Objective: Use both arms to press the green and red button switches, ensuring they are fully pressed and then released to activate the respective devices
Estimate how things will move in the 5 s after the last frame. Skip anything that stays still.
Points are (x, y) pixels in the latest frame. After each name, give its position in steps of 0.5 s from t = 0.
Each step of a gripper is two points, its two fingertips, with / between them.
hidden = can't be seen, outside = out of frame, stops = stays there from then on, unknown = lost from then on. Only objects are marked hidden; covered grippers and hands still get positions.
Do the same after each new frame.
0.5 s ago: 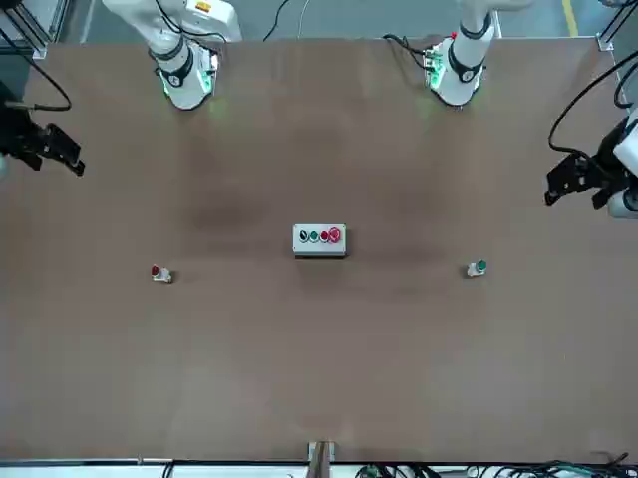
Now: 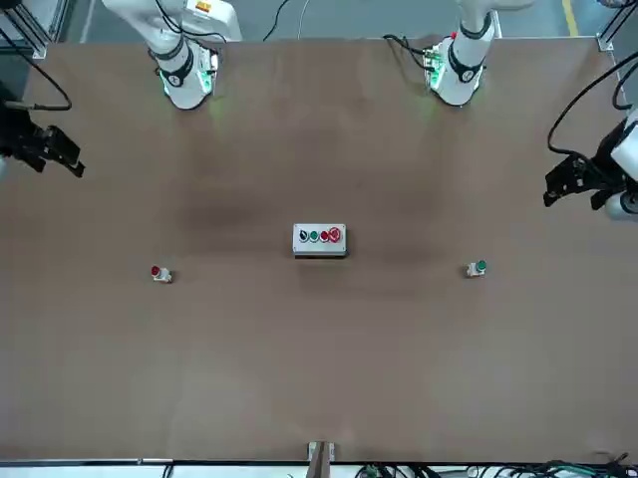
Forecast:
left gripper: (81, 177)/(84, 168) (96, 208)/(99, 199) (111, 239)/(114, 230) (129, 266)/(132, 258) (141, 275)/(144, 268) (148, 278)/(150, 271) (152, 278)/(154, 271) (155, 279)/(157, 272) stops
right gripper: (546, 207)/(544, 198) (532, 227)/(529, 219) (517, 248)/(514, 240) (500, 261)/(497, 254) (488, 267)/(485, 260) (483, 267)/(480, 261) (481, 268)/(478, 262) stops

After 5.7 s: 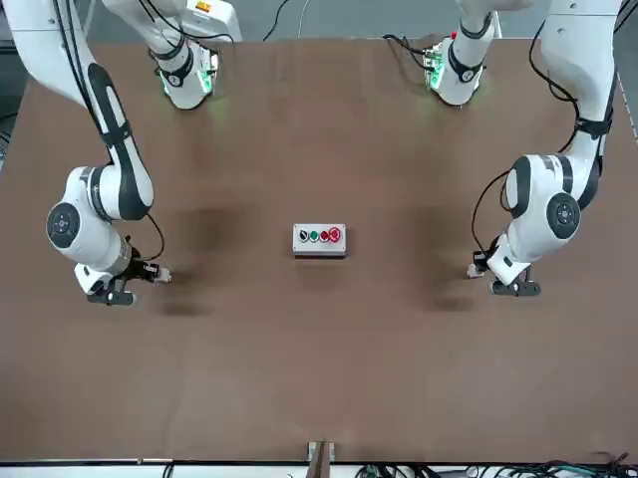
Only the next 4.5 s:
left gripper: (158, 278)/(159, 272) (158, 278)/(159, 272) (157, 277)/(158, 270) (155, 277)/(157, 270) (149, 269)/(152, 260) (137, 252)/(140, 243) (122, 236)/(124, 227) (119, 227)/(121, 218) (114, 209)/(116, 200) (109, 201)/(111, 192)
right gripper: (478, 270)/(476, 264) (478, 270)/(476, 264) (480, 267)/(477, 261) (489, 266)/(486, 259) (511, 258)/(509, 250) (532, 237)/(530, 229) (547, 207)/(545, 198) (550, 194)/(548, 185) stops

